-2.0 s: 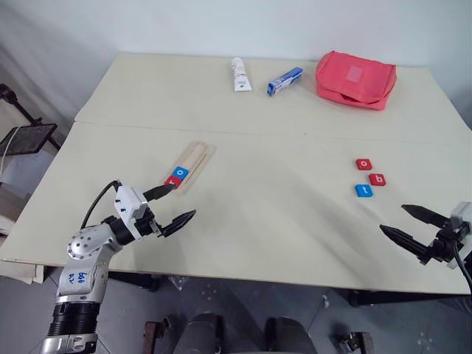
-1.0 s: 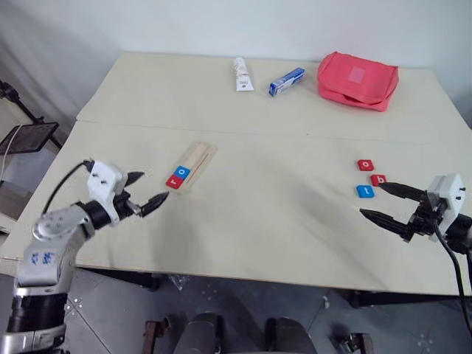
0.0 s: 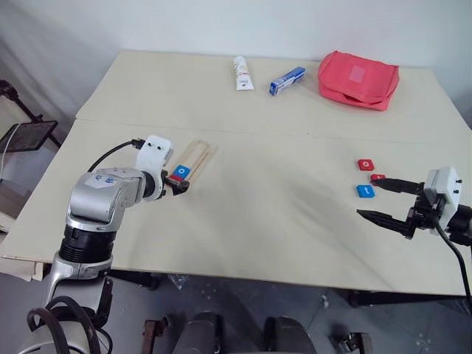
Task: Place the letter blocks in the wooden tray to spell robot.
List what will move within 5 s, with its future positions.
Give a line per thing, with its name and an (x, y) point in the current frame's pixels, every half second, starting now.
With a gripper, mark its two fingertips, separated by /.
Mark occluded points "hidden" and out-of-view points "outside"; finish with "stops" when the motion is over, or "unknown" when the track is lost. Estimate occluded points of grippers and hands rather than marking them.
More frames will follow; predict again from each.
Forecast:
wooden tray: (191, 167) (192, 166) (203, 168) (269, 192) (289, 213) (290, 223) stops
red letter r block: (175, 181) (176, 180) (183, 182) (238, 196) (255, 212) (259, 221) stops
blue letter o block: (181, 173) (182, 172) (192, 174) (254, 192) (271, 210) (274, 221) stops
left gripper: (167, 173)/(188, 185) (168, 177)/(188, 189) (176, 179)/(195, 192) (233, 192)/(245, 213) (250, 206)/(260, 229) (251, 211)/(260, 236) (239, 199)/(249, 228) (228, 187)/(238, 221) (220, 194)/(226, 231) (217, 204)/(220, 242) (217, 205)/(219, 242)
right gripper: (370, 182)/(356, 210) (371, 185)/(357, 215) (370, 184)/(356, 215) (358, 204)/(348, 235) (370, 212)/(355, 243) (376, 212)/(359, 241) (384, 206)/(360, 228) (392, 200)/(362, 215) (404, 201)/(370, 211) (415, 206)/(380, 213) (413, 205)/(379, 213)

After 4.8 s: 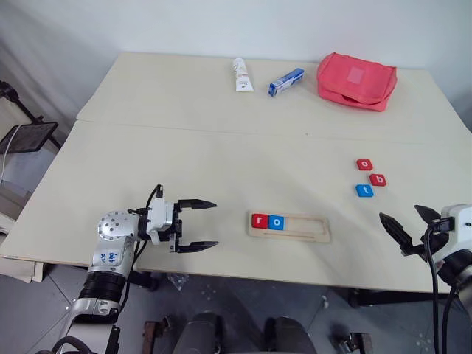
red letter b block: (378, 180) (378, 180) (374, 178) (373, 178) (372, 177) (375, 180) (381, 186) (362, 219) (354, 226) stops
right gripper: (414, 205)/(379, 213) (413, 204)/(378, 212) (405, 180)/(374, 185) (395, 172)/(367, 176) (389, 175)/(363, 177) (389, 179)/(366, 181) (389, 185)/(372, 187) (371, 217)/(353, 218) (369, 225)/(339, 226) (367, 217)/(345, 231) (364, 206)/(356, 237)

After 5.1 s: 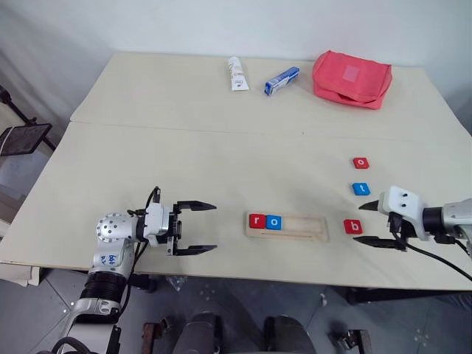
red letter b block: (353, 226) (347, 226) (319, 216) (297, 223) (290, 224) (290, 224) stops
right gripper: (358, 208)/(353, 238) (350, 218)/(347, 234) (323, 207)/(320, 225) (299, 215)/(298, 231) (292, 214)/(291, 234) (293, 211)/(292, 236) (297, 227)/(296, 230) (294, 226)/(294, 229) (314, 219)/(310, 225) (381, 191)/(355, 205) (397, 195)/(367, 206)

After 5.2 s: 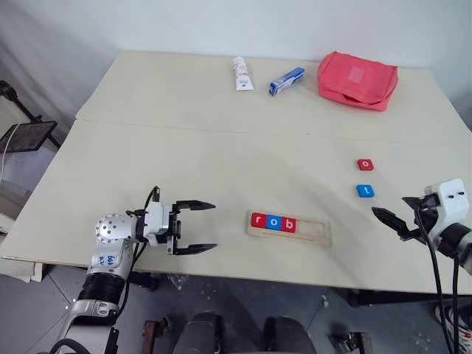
red letter o block: (365, 164) (362, 164) (360, 163) (359, 163) (359, 174) (364, 204) (363, 223) (358, 222) (359, 222) (359, 221) (341, 217)
right gripper: (402, 198)/(372, 207) (402, 174)/(371, 183) (381, 160)/(352, 164) (369, 161)/(346, 165) (368, 173)/(352, 175) (372, 203)/(355, 205) (373, 222)/(352, 224) (372, 221)/(343, 228) (366, 210)/(355, 237) (357, 212)/(353, 232) (340, 208)/(337, 225)

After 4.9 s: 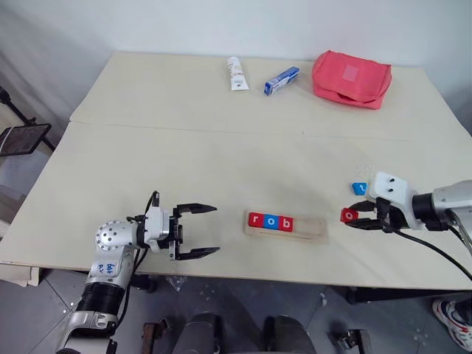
red letter o block: (350, 215) (307, 222) (302, 224) stops
blue letter t block: (362, 190) (362, 190) (362, 190) (362, 190) (362, 190) (362, 190) (361, 197) (359, 206) (358, 215) (357, 223) (357, 223)
right gripper: (349, 207)/(345, 223) (305, 213)/(303, 230) (301, 215)/(299, 232) (300, 209)/(297, 239) (355, 194)/(338, 218) (389, 176)/(360, 184) (380, 184)/(354, 190) (373, 199)/(351, 202) (367, 214)/(348, 215) (368, 223)/(336, 223) (367, 214)/(353, 243)

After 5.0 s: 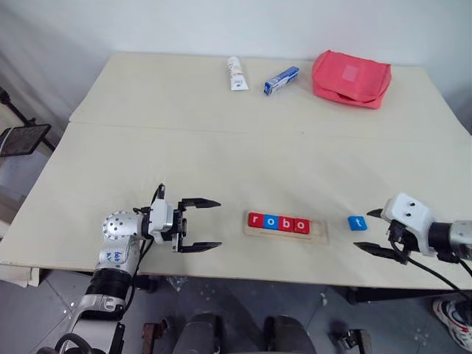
blue letter t block: (357, 223) (357, 223) (344, 218) (324, 227) (319, 229) stops
right gripper: (367, 214)/(353, 243) (355, 211)/(356, 236) (345, 209)/(344, 226) (325, 218)/(324, 235) (319, 220)/(319, 237) (317, 218)/(316, 238) (316, 214)/(316, 242) (315, 212)/(314, 228) (314, 214)/(314, 219) (315, 218)/(315, 221) (330, 232)/(330, 234)

